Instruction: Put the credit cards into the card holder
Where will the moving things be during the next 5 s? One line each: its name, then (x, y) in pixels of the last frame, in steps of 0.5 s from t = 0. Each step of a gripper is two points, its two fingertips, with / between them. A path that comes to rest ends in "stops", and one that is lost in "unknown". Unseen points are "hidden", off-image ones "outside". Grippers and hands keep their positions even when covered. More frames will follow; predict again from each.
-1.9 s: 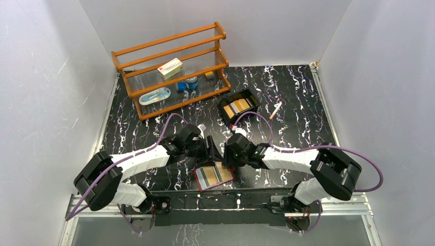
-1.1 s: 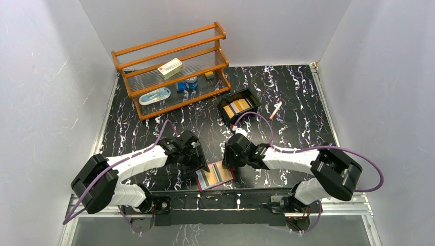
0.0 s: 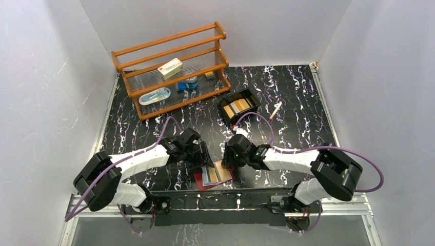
red card holder: (214, 175) (216, 175) (216, 174) (216, 174) (216, 174) (216, 174) (216, 174) (215, 170) (214, 166) stops
robot's left gripper: (203, 171)/(214, 166) (208, 166)/(218, 162) (212, 163)/(218, 160) (214, 162)/(218, 160) (215, 162)/(218, 160) (216, 161)/(217, 161) (217, 162)/(217, 161) (205, 154)/(207, 153) (196, 157)/(203, 155) (196, 147)/(203, 146) (192, 149)/(200, 148)
robot's right gripper: (222, 163)/(229, 163) (224, 164)/(232, 164) (226, 159)/(234, 160) (222, 162)/(230, 161) (220, 161)/(228, 161) (220, 163)/(227, 163) (225, 164)/(233, 164) (224, 158)/(232, 158) (228, 129)/(238, 128) (235, 100)/(244, 97) (234, 106)/(244, 101)

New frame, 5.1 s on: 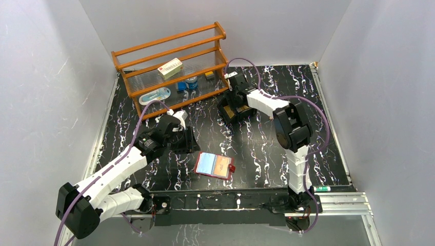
gold credit card: (241, 107) (241, 107) (241, 107) (241, 107) (241, 107) (241, 107) (242, 105) (241, 104) (227, 137) (220, 161) (222, 160)
robot's left gripper: (192, 149)/(200, 148) (193, 151)/(200, 150) (193, 152)/(201, 151) (193, 152)/(201, 151) (193, 152)/(202, 151) (193, 153)/(202, 152) (193, 157)/(201, 155) (194, 159)/(202, 157) (202, 162)/(208, 161) (196, 164)/(201, 163) (197, 166)/(201, 165)
robot's right gripper: (234, 106)/(244, 102) (237, 104)/(241, 103) (238, 101)/(240, 101) (235, 105)/(245, 101) (237, 103)/(240, 102) (239, 100)/(240, 100) (244, 94)/(244, 94) (244, 92)/(244, 92) (234, 117)/(234, 117) (219, 153)/(219, 153) (221, 157)/(221, 157)

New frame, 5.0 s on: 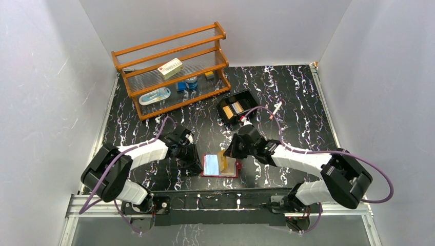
robot's right gripper: (225, 153)/(225, 153) (227, 154)/(227, 154) (228, 156)/(228, 156) (228, 156)/(228, 156) (229, 157)/(229, 157) (228, 159)/(228, 159) (228, 158)/(228, 158) (225, 158)/(225, 158) (222, 156)/(227, 157) (216, 160)/(221, 160) (219, 162)/(227, 161)

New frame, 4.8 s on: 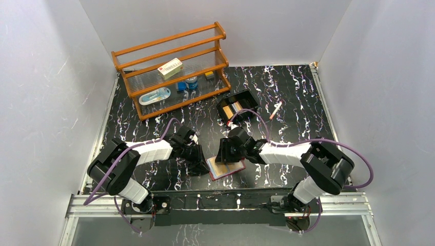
red card holder: (226, 166) (228, 166) (229, 166) (229, 165) (228, 165) (225, 165) (218, 167) (216, 168) (219, 168) (220, 167) (222, 164)
gold credit card: (218, 168) (220, 168) (221, 167) (221, 167) (221, 167) (219, 168) (212, 170) (210, 170) (211, 169) (213, 168) (215, 167)
robot's left gripper: (207, 170)/(209, 169) (207, 170)/(209, 169) (207, 169)/(211, 167) (209, 168)/(217, 163) (209, 167)/(217, 163) (208, 167)/(217, 162) (216, 156)/(223, 151) (198, 166)/(209, 160) (193, 176)/(206, 168) (202, 175)/(215, 167) (207, 168)/(219, 161)
robot's right gripper: (216, 160)/(223, 160) (221, 162)/(229, 162) (226, 156)/(236, 154) (236, 152)/(248, 150) (242, 155)/(246, 155) (239, 155)/(239, 155) (234, 159)/(235, 159) (238, 160)/(238, 160) stops

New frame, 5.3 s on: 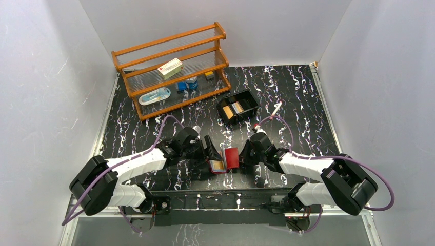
robot's left gripper: (211, 165)/(222, 159) (220, 159)/(231, 154) (221, 161)/(233, 157) (223, 157)/(234, 154) (223, 156)/(225, 155) (220, 153)/(225, 151) (220, 155)/(223, 155) stops

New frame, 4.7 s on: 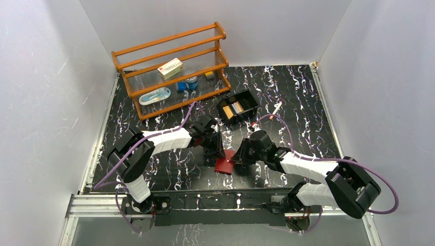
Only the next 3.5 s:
robot's left gripper: (222, 157)/(225, 156) (222, 157)/(225, 156) (222, 157)/(225, 156) (222, 157)/(225, 156) (222, 157)/(225, 156) (221, 157)/(225, 156) (208, 141)/(220, 138) (179, 121)/(201, 119)
robot's right gripper: (232, 158)/(234, 159) (230, 158)/(232, 158) (228, 158)/(230, 159) (229, 159)/(230, 159) (228, 159)/(228, 159) (228, 160)/(228, 160) (226, 148)/(233, 148) (242, 123)/(262, 124)

